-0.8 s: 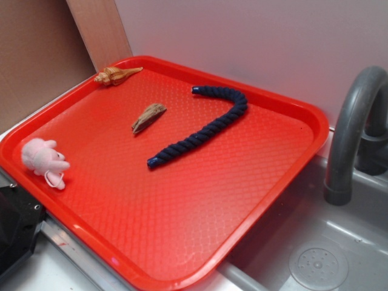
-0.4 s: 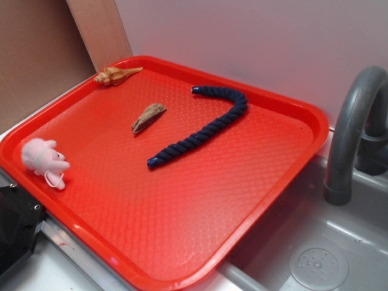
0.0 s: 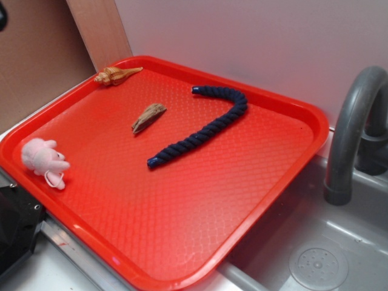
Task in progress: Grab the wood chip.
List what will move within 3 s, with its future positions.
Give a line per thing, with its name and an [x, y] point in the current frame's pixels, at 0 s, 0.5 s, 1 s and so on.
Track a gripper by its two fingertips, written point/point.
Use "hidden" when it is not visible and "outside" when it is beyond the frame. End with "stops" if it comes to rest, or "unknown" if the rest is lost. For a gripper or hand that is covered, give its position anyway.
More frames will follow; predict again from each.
brown wood chip: [149, 118] [149, 118] [149, 118] [149, 118] [148, 103] [147, 84] [136, 42]
black robot gripper: outside [62, 46]/[95, 52] [97, 83]/[130, 91] [121, 114]/[152, 124] [127, 104]/[153, 112] [132, 86]/[152, 92] [124, 44]/[142, 49]

